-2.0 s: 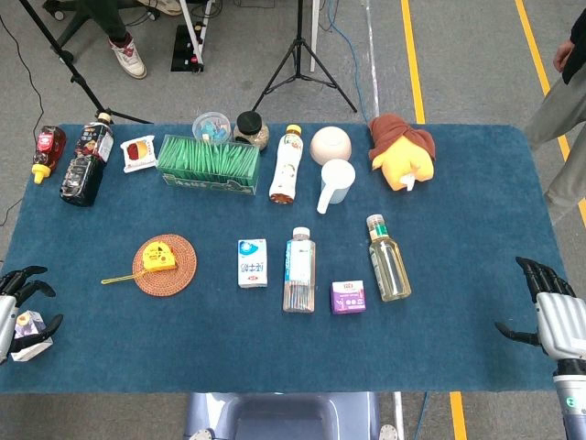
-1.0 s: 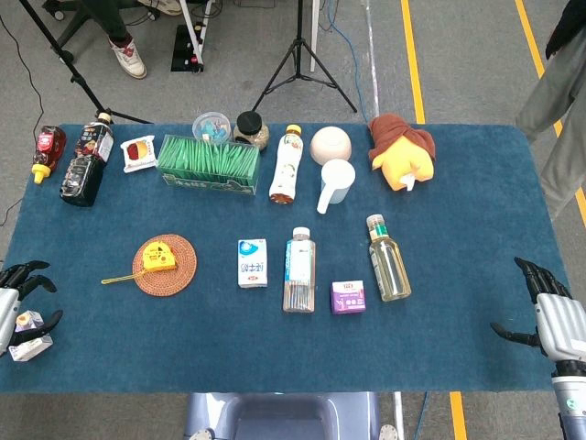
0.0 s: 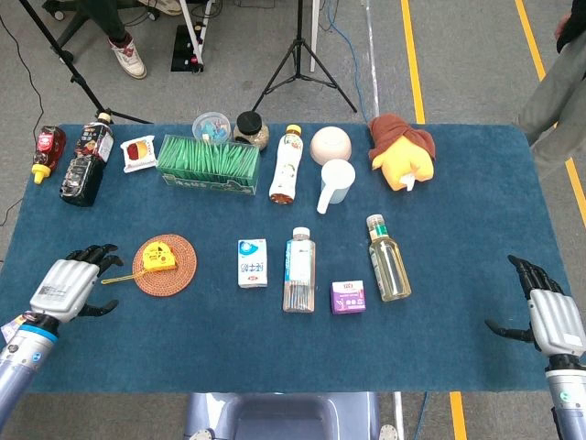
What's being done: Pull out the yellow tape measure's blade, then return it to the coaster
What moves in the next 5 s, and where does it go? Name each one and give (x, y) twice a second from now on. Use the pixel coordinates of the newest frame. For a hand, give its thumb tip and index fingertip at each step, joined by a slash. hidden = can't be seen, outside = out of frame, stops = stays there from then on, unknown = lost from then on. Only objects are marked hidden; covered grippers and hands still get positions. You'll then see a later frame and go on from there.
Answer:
yellow tape measure: (158, 257) (158, 257) (158, 257) (158, 257) (158, 257) (158, 257) (159, 255) (167, 245) (196, 240) (235, 242) (261, 243)
left robot hand: (116, 302)/(122, 264) (139, 290)/(145, 253) (145, 279)/(152, 240) (150, 274)/(156, 236) (159, 272)/(164, 234) (159, 272)/(163, 241) (162, 270)/(165, 240) (169, 261)/(174, 229) (195, 258)/(205, 225) (233, 259)/(248, 227) (258, 261)/(274, 228)
right robot hand: (486, 321)/(509, 257) (487, 320)/(511, 256) (488, 319)/(513, 256) (490, 320)/(515, 256) (493, 319)/(520, 256) (496, 318)/(525, 255) (493, 318)/(522, 254) (487, 315)/(515, 251) (453, 309)/(477, 246) (401, 306)/(420, 240) (363, 296)/(384, 229)

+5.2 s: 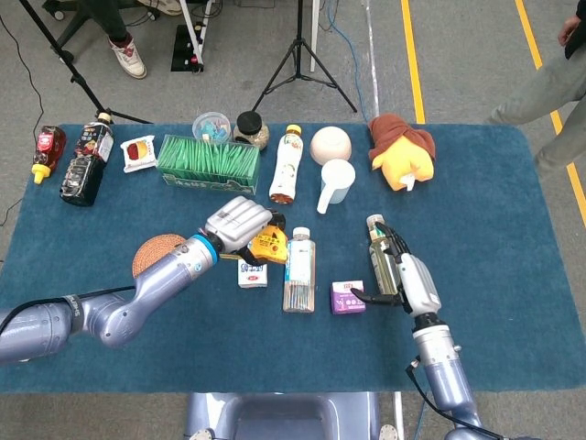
yellow tape measure: (268, 244) (284, 247) (302, 243) (314, 243) (319, 247) (316, 250) (309, 250) (303, 249) stops
left robot hand: (265, 261)/(280, 229) (280, 265)/(295, 232) (299, 260)/(309, 226) (313, 259)/(321, 226) (316, 263)/(325, 230) (313, 267)/(322, 234) (308, 267)/(316, 234) (302, 265)/(309, 232) stops
right robot hand: (352, 290)/(375, 224) (342, 276)/(371, 214) (333, 270)/(363, 210) (327, 270)/(358, 210) (326, 266)/(356, 208) (325, 266)/(356, 209) (328, 264)/(357, 210) (334, 259)/(358, 213) (339, 254)/(353, 227) (344, 251)/(349, 247) (348, 249)/(351, 246)

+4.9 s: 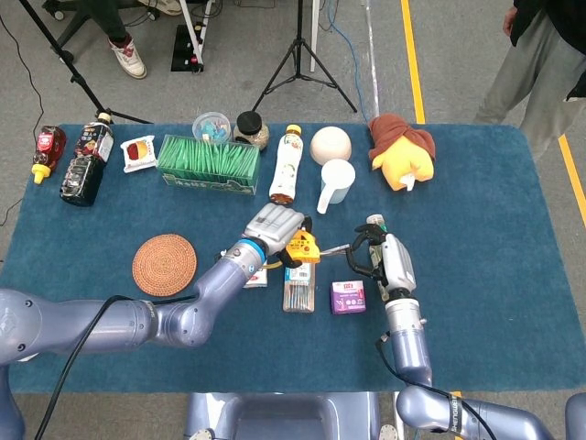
yellow tape measure: (302, 247) (303, 247) (303, 247) (303, 247) (303, 246) (296, 244) (282, 242) (259, 239) (227, 237) (209, 239) (219, 239)
left robot hand: (300, 263)/(309, 231) (301, 264)/(309, 232) (301, 263)/(309, 231) (302, 262)/(310, 230) (301, 262)/(309, 230) (295, 261)/(303, 228) (281, 258)/(288, 226) (258, 255)/(265, 223) (227, 253)/(233, 221) (209, 255)/(215, 224) (219, 255)/(226, 224)
right robot hand: (348, 249)/(352, 247) (349, 248)/(351, 242) (353, 247)/(355, 239) (363, 245)/(361, 239) (372, 245)/(365, 240) (378, 245)/(369, 241) (392, 241)/(383, 237) (411, 238)/(403, 233) (425, 236)/(417, 231) (429, 236)/(420, 231) (421, 236)/(412, 231)

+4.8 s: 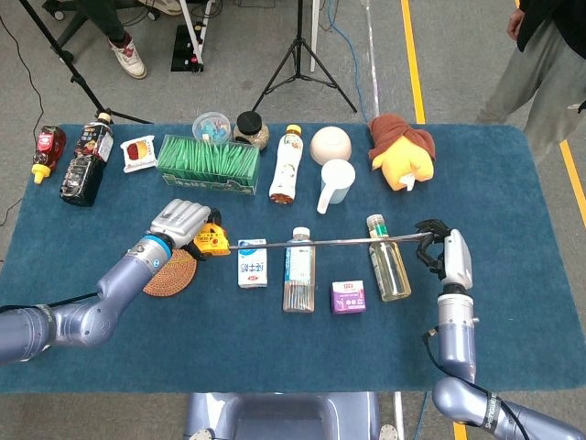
yellow tape measure: (211, 240) (231, 237) (259, 238) (270, 238) (259, 234) (246, 233) (233, 235) (202, 242) (161, 256) (152, 263) (149, 263)
left robot hand: (211, 256)/(217, 225) (231, 253)/(238, 222) (259, 254)/(266, 223) (270, 254)/(276, 223) (259, 250)/(265, 218) (245, 248)/(253, 217) (232, 250)/(240, 219) (204, 258)/(210, 227) (164, 271)/(168, 240) (154, 278)/(158, 248) (151, 277)/(154, 246)
right robot hand: (429, 236)/(420, 232) (408, 236)/(400, 230) (375, 238)/(367, 234) (358, 239)/(365, 213) (365, 235)/(386, 198) (365, 240)/(389, 197) (365, 245)/(390, 199) (373, 248)/(397, 200) (382, 252)/(404, 204) (386, 255)/(406, 207) (388, 255)/(407, 206)

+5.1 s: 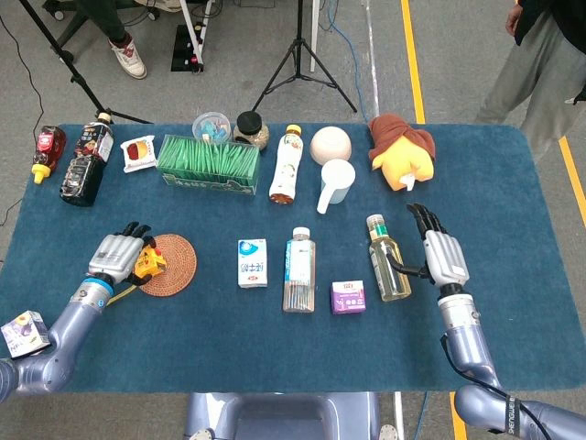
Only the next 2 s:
yellow tape measure: (148, 262) (168, 264) stops
left robot hand: (150, 276)/(154, 246) (121, 249)/(117, 217) (62, 280)/(52, 250) (46, 312)/(36, 282) (49, 320)/(41, 290)
right robot hand: (388, 255)/(407, 205) (405, 256)/(420, 204) (436, 275)/(449, 229) (454, 293)/(469, 247) (459, 300)/(474, 254)

